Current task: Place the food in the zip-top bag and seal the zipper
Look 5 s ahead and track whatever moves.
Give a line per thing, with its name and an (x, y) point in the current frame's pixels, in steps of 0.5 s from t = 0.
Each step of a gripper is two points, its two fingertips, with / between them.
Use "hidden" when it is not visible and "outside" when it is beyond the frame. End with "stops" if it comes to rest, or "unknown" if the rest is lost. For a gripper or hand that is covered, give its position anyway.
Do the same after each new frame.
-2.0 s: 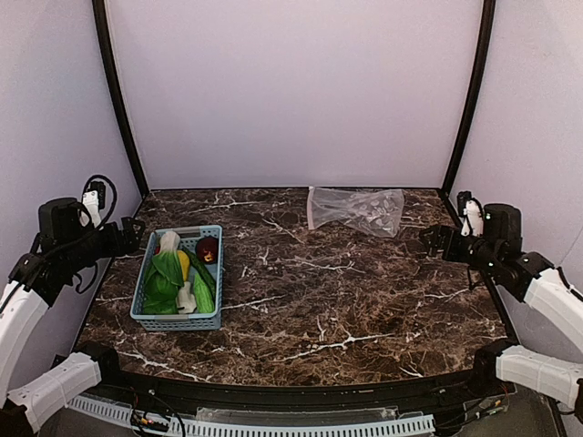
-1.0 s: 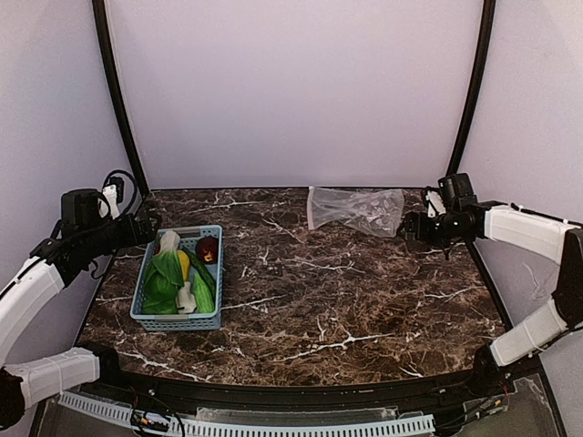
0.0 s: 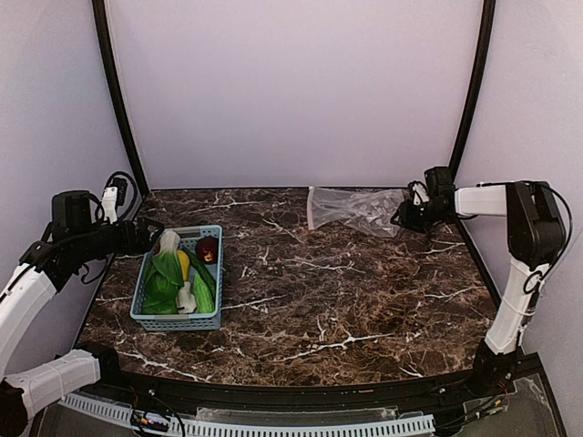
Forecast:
clear zip-top bag: (356, 210) (356, 210) (355, 210) (355, 211) (354, 217) (340, 252) (323, 310) (323, 310) (323, 310) (325, 310) (327, 305)
left gripper: (164, 227)/(156, 224) (164, 227)/(156, 224) (165, 228)/(157, 226) (166, 229)/(159, 226) (167, 230)/(161, 228) (176, 242)/(171, 238) (201, 265)/(199, 258) (211, 272)/(210, 264) (215, 277)/(215, 270) (218, 276)/(217, 271) (231, 274)/(231, 268)
right gripper: (392, 222)/(394, 216) (393, 221)/(394, 217) (392, 217)/(393, 213) (387, 219)/(390, 214) (388, 223)/(389, 221) (377, 249)/(378, 246) (378, 301)/(379, 295) (354, 296)/(351, 290) (292, 326)/(286, 317) (273, 328)/(270, 321) (282, 309)/(280, 305)

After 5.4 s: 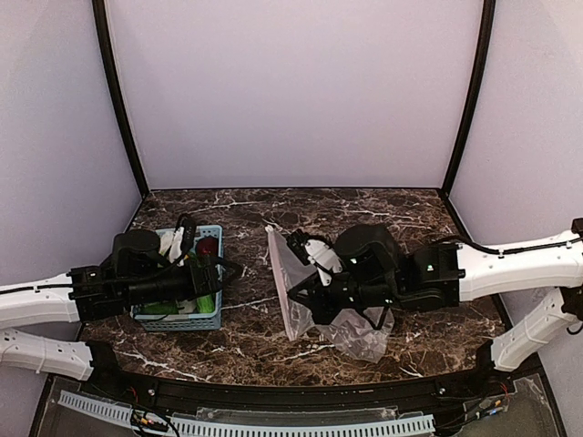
clear zip-top bag: (329, 301) (325, 308) (321, 310) (318, 314) (314, 322) (309, 331) (302, 338) stops
left gripper: (241, 272)/(241, 266) (283, 257)/(283, 252) (274, 256)/(274, 251) (267, 259)/(267, 255) (268, 263)/(268, 260) (269, 267)/(269, 264) (273, 275)/(273, 272) (275, 279)/(275, 275) (275, 279)/(275, 275) (277, 278)/(277, 274) (287, 273)/(287, 268)
right gripper: (288, 295)/(288, 292) (289, 308)/(289, 305) (285, 311)/(285, 308) (284, 314)/(286, 309) (291, 307)/(302, 291) (297, 299)/(318, 273) (301, 280)/(311, 251) (299, 273)/(303, 250) (293, 273)/(296, 261) (289, 274)/(290, 270) (290, 273)/(291, 269)

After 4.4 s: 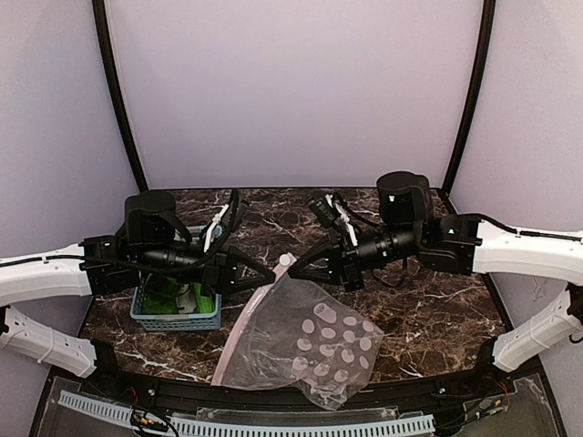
clear zip-top bag: (299, 341) (300, 338) (302, 336) (302, 335) (302, 335) (300, 336) (302, 337) (307, 336) stops
left gripper: (275, 279)/(275, 275) (285, 274)/(285, 269) (294, 269)/(294, 264) (291, 264)/(291, 260) stops
right gripper: (289, 274)/(290, 270) (290, 273)/(291, 269) (291, 272)/(291, 269) (291, 272)/(291, 269) (291, 272)/(291, 269) (291, 272)/(291, 267) (291, 271)/(291, 267) (292, 270)/(292, 266) (294, 269)/(294, 265) (296, 267)/(296, 263) (302, 264)/(302, 260)

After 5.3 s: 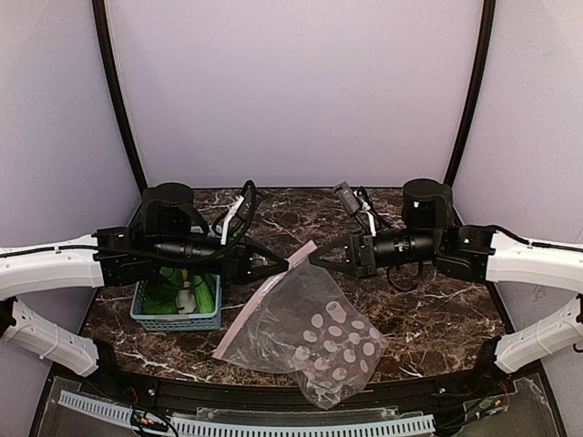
clear zip-top bag: (303, 330) (299, 330) (298, 331) (297, 332) (296, 332) (296, 332) (297, 330) (299, 321) (304, 312) (308, 301) (314, 288)
right gripper: (309, 260)/(309, 257) (309, 252)/(309, 249) (305, 255)/(305, 251) (302, 259)/(302, 255) (302, 261)/(302, 258) (302, 264)/(302, 260) (304, 261)/(304, 257) (309, 248)/(309, 244) (313, 238)/(313, 234) (319, 225)/(319, 221) (332, 211)/(332, 208)

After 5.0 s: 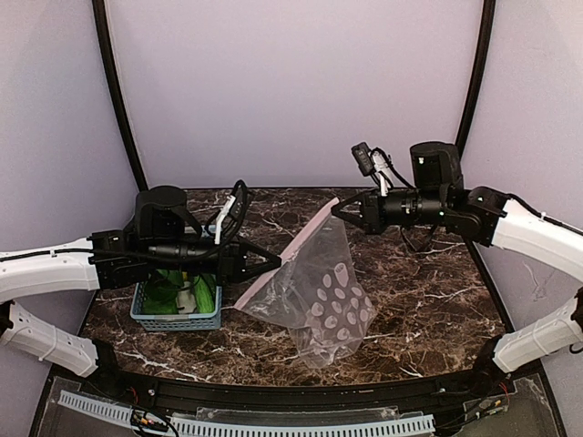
clear zip-top bag: (313, 289) (322, 275) (328, 269) (333, 267) (326, 252) (306, 226) (292, 218) (292, 218) (290, 218) (290, 218) (285, 219)
left gripper: (281, 264)/(281, 260) (280, 266)/(280, 262) (279, 269)/(279, 265) (278, 272)/(278, 269) (284, 254)/(283, 251) (285, 232)/(283, 229) (283, 238)/(281, 235) (286, 254)/(283, 251) (287, 258)/(285, 255) stops
right gripper: (332, 212)/(332, 208) (344, 199)/(344, 195) (351, 193)/(351, 190) (355, 188)/(355, 184) (347, 184)/(347, 179) (336, 189)/(335, 183) (325, 190)/(324, 184) (315, 193)/(314, 187) (308, 197)/(308, 193) (310, 199)/(310, 196) (307, 204)/(307, 200)

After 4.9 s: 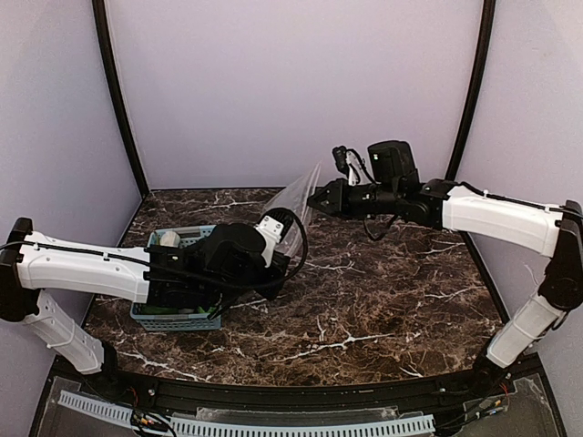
clear zip-top bag: (286, 219) (279, 219) (275, 219) (283, 221) (307, 235) (331, 249) (336, 255) (332, 258) (331, 261) (334, 267) (340, 269)
left gripper: (289, 259)/(286, 256) (290, 260)/(287, 257) (292, 264)/(288, 261) (301, 268)/(290, 263) (307, 260)/(301, 254) (313, 252)/(311, 246) (309, 245)/(307, 240) (305, 247)/(304, 243) (293, 259)/(292, 256) (279, 269)/(279, 267) (281, 274)/(281, 271)
right gripper: (307, 203)/(307, 199) (304, 209)/(304, 205) (300, 211)/(300, 209) (304, 211)/(304, 208) (310, 221)/(310, 218) (317, 231)/(317, 227) (314, 238)/(314, 235) (309, 246)/(309, 242) (316, 246)/(316, 242) (327, 241)/(327, 238) (332, 239)/(332, 237)

